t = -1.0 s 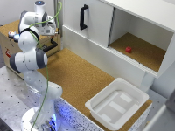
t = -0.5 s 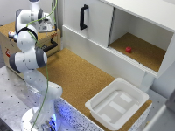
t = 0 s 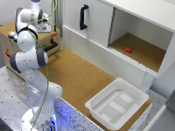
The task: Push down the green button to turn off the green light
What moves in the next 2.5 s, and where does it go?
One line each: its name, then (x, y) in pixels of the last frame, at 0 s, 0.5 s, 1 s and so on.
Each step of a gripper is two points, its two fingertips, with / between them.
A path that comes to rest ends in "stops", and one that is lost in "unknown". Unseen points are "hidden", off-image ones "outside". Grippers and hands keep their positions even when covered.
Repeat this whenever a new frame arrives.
gripper: (43, 31)/(33, 32) (35, 32)/(25, 32) (29, 32)/(19, 33) (26, 32)/(21, 33) (23, 34)/(23, 34) (24, 36)/(24, 36)

